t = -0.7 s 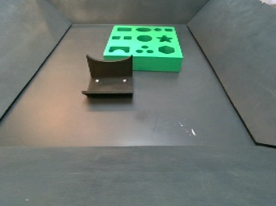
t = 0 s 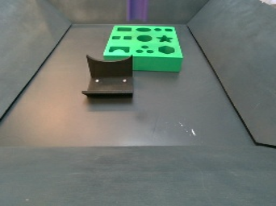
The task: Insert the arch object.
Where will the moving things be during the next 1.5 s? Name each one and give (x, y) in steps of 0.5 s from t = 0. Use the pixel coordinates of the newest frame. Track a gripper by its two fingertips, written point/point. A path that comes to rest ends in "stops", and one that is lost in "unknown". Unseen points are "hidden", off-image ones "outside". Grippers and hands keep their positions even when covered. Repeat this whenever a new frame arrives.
purple arch peg: (138, 9) (127, 19) (119, 23) (119, 28)
robot gripper: outside outside (102, 7)/(129, 8) (105, 17)/(131, 17)

